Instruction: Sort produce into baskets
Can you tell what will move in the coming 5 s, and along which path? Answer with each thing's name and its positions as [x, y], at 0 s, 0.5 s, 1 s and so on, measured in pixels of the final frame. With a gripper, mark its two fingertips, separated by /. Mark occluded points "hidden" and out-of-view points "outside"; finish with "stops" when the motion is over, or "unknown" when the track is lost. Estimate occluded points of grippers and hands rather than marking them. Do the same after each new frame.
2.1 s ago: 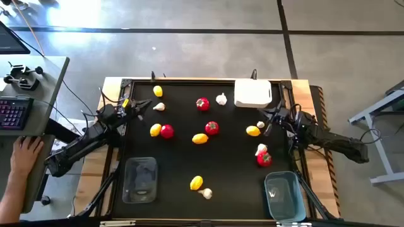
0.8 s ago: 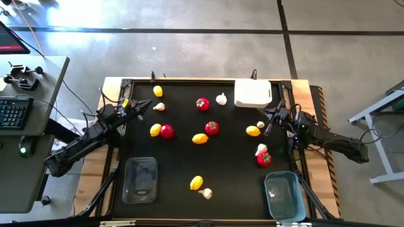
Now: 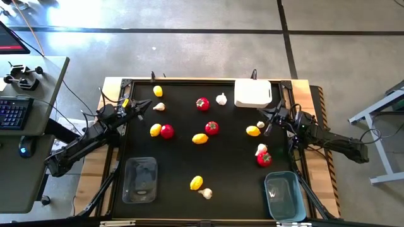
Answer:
right gripper: [257, 109]/[265, 134] [257, 109]/[265, 134] [258, 108]/[265, 133] [258, 108]/[267, 133] [258, 108]/[269, 133] [256, 110]/[269, 133] [243, 124]/[258, 135] [245, 138]/[256, 146] [251, 147]/[261, 154] [253, 147]/[262, 153] [255, 148]/[263, 153]

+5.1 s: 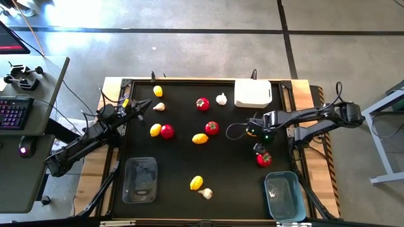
white garlic bulb: [261, 149] [247, 130] [246, 91] [243, 89] [242, 88] [244, 88] [246, 88] stops
right gripper: [255, 148]/[263, 153] [244, 128]/[251, 133] [242, 88]/[245, 96] [238, 86]/[241, 93] [237, 85]/[239, 93] [238, 84]/[241, 93] [235, 91]/[239, 103] [232, 98]/[237, 113] [229, 101]/[235, 118] [223, 105]/[230, 122] [216, 110]/[225, 126]

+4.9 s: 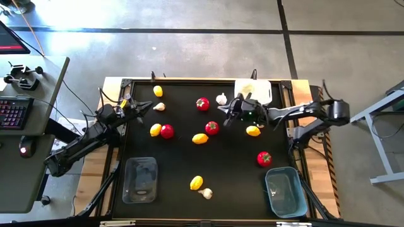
yellow lemon: [156, 130] [156, 130] [156, 130] [156, 130] [156, 130] [156, 130] [156, 130] [156, 129] [154, 127] [159, 121] [171, 113]
left gripper: [153, 102]/[145, 118] [157, 108]/[148, 121] [161, 111]/[151, 125] [164, 113]/[153, 128] [164, 120]/[152, 135] [159, 129]/[150, 136] [161, 133]/[153, 139] [162, 135]/[155, 139] [159, 132]/[151, 137] [162, 127]/[155, 131] [173, 116]/[168, 121]
right gripper: [218, 108]/[225, 125] [210, 117]/[223, 132] [208, 117]/[223, 131] [208, 116]/[223, 131] [208, 116]/[223, 131] [208, 117]/[223, 131] [208, 117]/[223, 131] [208, 117]/[223, 131] [208, 117]/[223, 131] [208, 115]/[222, 130] [208, 112]/[221, 127]

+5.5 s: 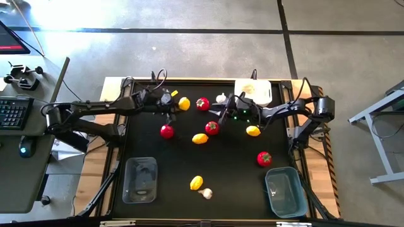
yellow lemon: [184, 104] [190, 103] [192, 100] [195, 100] [199, 102] [201, 103] [207, 101] [225, 117] [247, 150] [267, 175] hidden
left gripper: [184, 105]/[182, 111] [191, 102]/[188, 109] [192, 101]/[190, 107] [195, 102]/[193, 108] [198, 103]/[196, 110] [200, 104]/[198, 111] [202, 104]/[198, 113] [204, 105]/[199, 114] [204, 104]/[199, 114] stops
right gripper: [209, 109]/[219, 125] [205, 98]/[204, 111] [202, 92]/[198, 104] [201, 93]/[199, 105] [200, 95]/[200, 107] [200, 97]/[201, 108] [206, 96]/[206, 106] [222, 113]/[226, 123] [243, 148]/[251, 154] [262, 174]/[271, 177] [269, 182]/[279, 184]

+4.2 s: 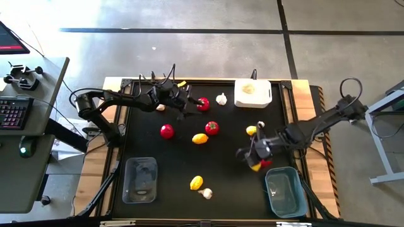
yellow lemon: [256, 165] [275, 182] hidden hidden hidden hidden hidden [274, 180] stops
left gripper: [204, 104]/[199, 114] [204, 102]/[199, 112] [204, 101]/[199, 111] [204, 100]/[199, 111] [204, 100]/[199, 110] [204, 100]/[199, 110] [203, 99]/[201, 105] stops
right gripper: [251, 163]/[259, 167] [270, 182]/[279, 183] [269, 182]/[279, 185] [269, 183]/[278, 186] [269, 183]/[278, 187] [266, 183]/[280, 188] [263, 179]/[276, 185] [247, 163]/[260, 169] [242, 154]/[254, 161] [246, 157]/[258, 163] [250, 160]/[262, 165]

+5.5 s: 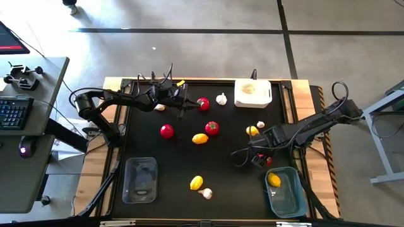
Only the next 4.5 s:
red tomato: [264, 159] hidden hidden hidden [276, 157] [278, 155] [281, 154] [283, 152] stops
right gripper: [254, 162]/[266, 166] [256, 164]/[268, 168] [256, 166]/[269, 168] [255, 166]/[269, 167] [255, 166]/[269, 166] [258, 164]/[272, 164] [263, 163]/[276, 163] [267, 161]/[279, 161] stops

